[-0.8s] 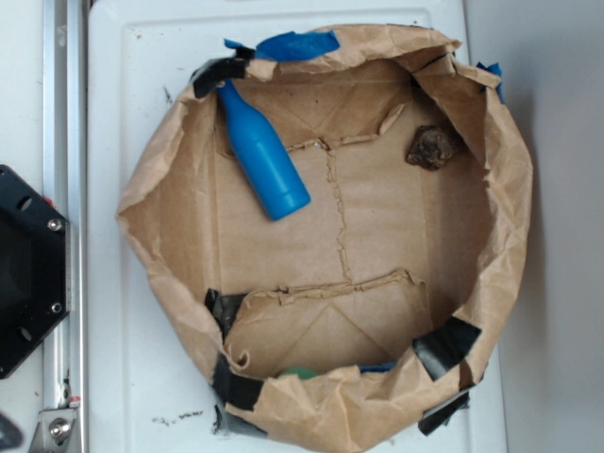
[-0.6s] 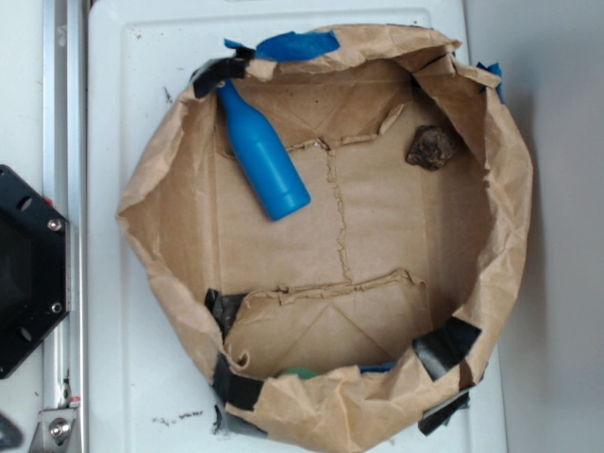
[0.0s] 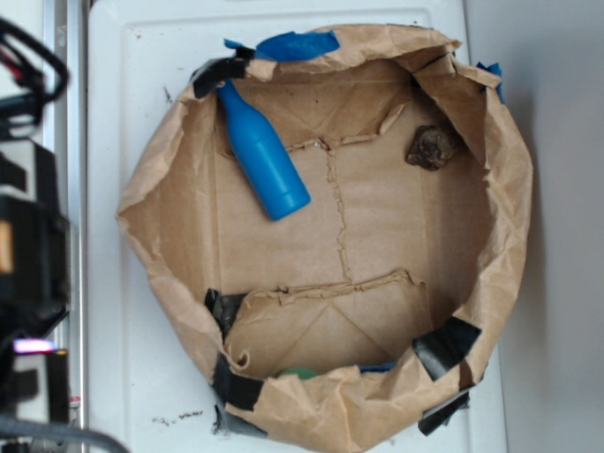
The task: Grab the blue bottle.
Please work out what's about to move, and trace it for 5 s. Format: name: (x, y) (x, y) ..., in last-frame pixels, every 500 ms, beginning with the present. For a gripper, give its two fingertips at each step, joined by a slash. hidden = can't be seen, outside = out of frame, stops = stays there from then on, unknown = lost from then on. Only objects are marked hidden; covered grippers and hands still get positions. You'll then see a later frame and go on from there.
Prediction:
black robot gripper: outside (76, 352)/(103, 221) (99, 340)/(147, 218) (140, 330)/(195, 213) (193, 321)/(245, 205) (247, 312)/(296, 198) (310, 287)/(362, 181) (389, 236)/(454, 151) (409, 203)/(484, 131) (370, 198)/(446, 129) (308, 188)/(387, 121)

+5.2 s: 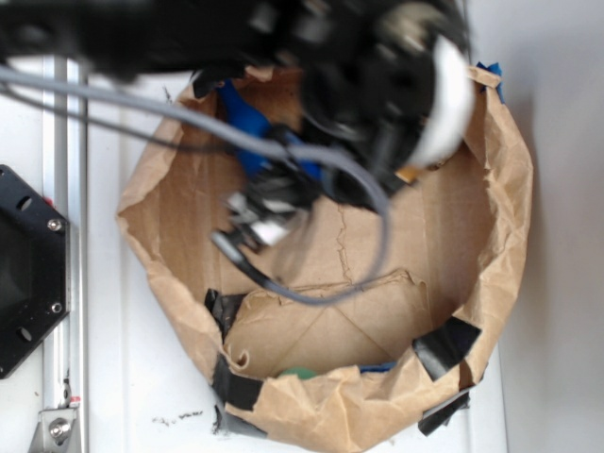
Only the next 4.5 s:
blue plastic bottle: (265, 155) (265, 155) (265, 155) (265, 155) (266, 153) (267, 152) (287, 143) (286, 146) (243, 161) (259, 194)
black robot gripper: (283, 184)/(363, 118) (272, 158)/(347, 97) (262, 184)/(328, 132) (253, 184)/(319, 134) (246, 182)/(310, 134) (239, 180)/(300, 134) (277, 170)/(316, 138) (283, 175)/(318, 141) (267, 201)/(293, 149) (304, 226)/(306, 163)

